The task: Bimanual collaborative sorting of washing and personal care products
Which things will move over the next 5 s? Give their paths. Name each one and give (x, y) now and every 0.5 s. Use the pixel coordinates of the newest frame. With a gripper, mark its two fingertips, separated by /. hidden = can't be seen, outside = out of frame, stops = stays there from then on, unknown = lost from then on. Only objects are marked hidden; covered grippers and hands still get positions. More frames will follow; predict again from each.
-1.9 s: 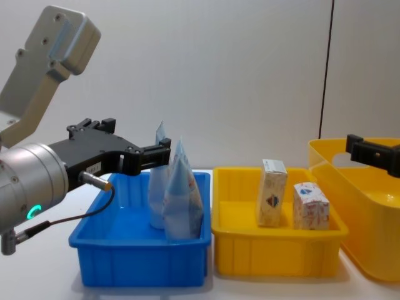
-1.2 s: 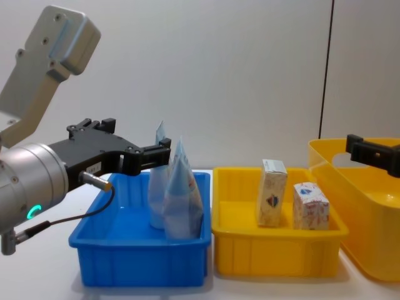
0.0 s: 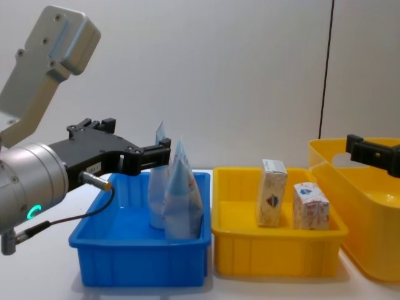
left gripper: (110, 126)/(166, 147) (110, 126)/(166, 147) (110, 126)/(166, 147) (110, 126)/(166, 147) (112, 144)/(169, 159) (125, 163)/(180, 173) (141, 171)/(193, 180) (149, 176)/(199, 183) (156, 181)/(203, 187) (162, 186)/(207, 191) (170, 187)/(202, 190)

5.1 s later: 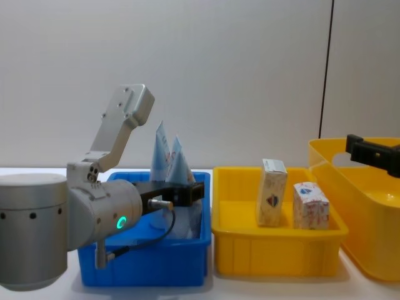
light blue cleanser tube: (182, 196) (177, 191) (166, 176) (171, 162) (195, 146) (226, 130) (238, 135) (242, 136) (244, 137) (243, 137) (238, 137)
left gripper: (171, 187)/(201, 190) (166, 184)/(193, 187) (155, 168)/(182, 169) (162, 151)/(186, 150) (189, 132)/(208, 130) (224, 118)/(240, 115) (239, 123)/(255, 121) (243, 125)/(259, 123) stops
right gripper: (351, 144)/(399, 139) (351, 144)/(399, 139) (351, 144)/(399, 139) (351, 144)/(399, 139) (351, 144)/(399, 139) (350, 144)/(399, 139) (338, 148)/(393, 142) (304, 159)/(354, 156) (266, 167)/(311, 162) (227, 172)/(269, 164) (214, 173)/(236, 166)

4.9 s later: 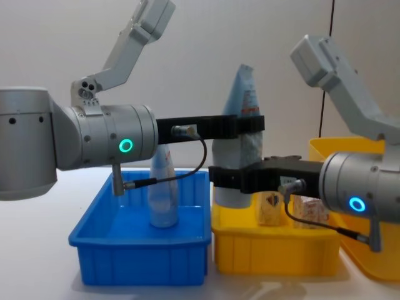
light blue cleanser tube: (238, 137) (240, 135) (242, 132) (285, 110) (338, 83) (392, 51) hidden hidden hidden (383, 211) hidden
left gripper: (245, 126)/(261, 123) (241, 126)/(265, 123) (237, 127)/(269, 123) (234, 127)/(271, 123) (231, 127)/(273, 123) (229, 127)/(274, 123) (229, 127)/(274, 123) (229, 127)/(274, 123) (229, 127)/(274, 123) (229, 127)/(274, 123) (224, 129)/(269, 126)
right gripper: (212, 174)/(235, 166) (218, 169)/(239, 163) (224, 164)/(244, 159) (267, 141)/(288, 139) (321, 114)/(342, 113) (374, 84)/(396, 86) outside outside outside (392, 162)/(399, 157) (388, 140)/(399, 136)

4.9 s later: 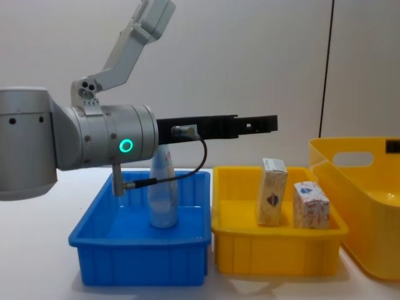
left gripper: (229, 127)/(274, 123) (205, 133)/(251, 137) (166, 137)/(215, 150) (141, 132)/(193, 148) (115, 126)/(171, 147) (110, 125)/(166, 146) stops
right gripper: (389, 147)/(399, 142) (386, 111)/(399, 109) (377, 121)/(399, 119) (365, 131)/(399, 128) (353, 142)/(399, 137) (350, 145)/(399, 140) (339, 169)/(395, 161) (327, 183)/(384, 175) (314, 195)/(371, 186) (301, 206)/(359, 197) (284, 204)/(341, 196)

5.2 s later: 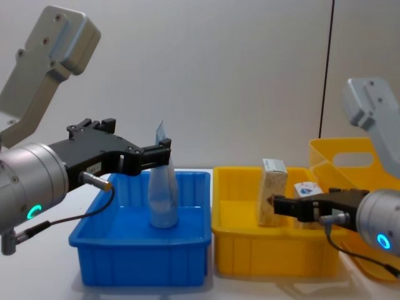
pink and white soap box: (311, 214) (311, 214) (311, 214) (311, 214) (308, 214) (302, 202) (302, 135) (354, 71) hidden hidden hidden
right gripper: (277, 204)/(334, 196) (274, 206)/(331, 197) (277, 209)/(331, 201) (281, 212)/(330, 205) (292, 212)/(323, 208) (289, 197)/(319, 193) (293, 124)/(322, 122) (347, 57)/(377, 57) outside outside outside

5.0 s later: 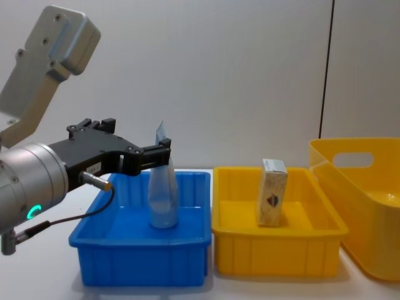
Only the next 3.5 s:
right gripper: outside outside outside outside outside (389, 107)/(399, 105) (376, 119)/(399, 116) (355, 140)/(399, 135)

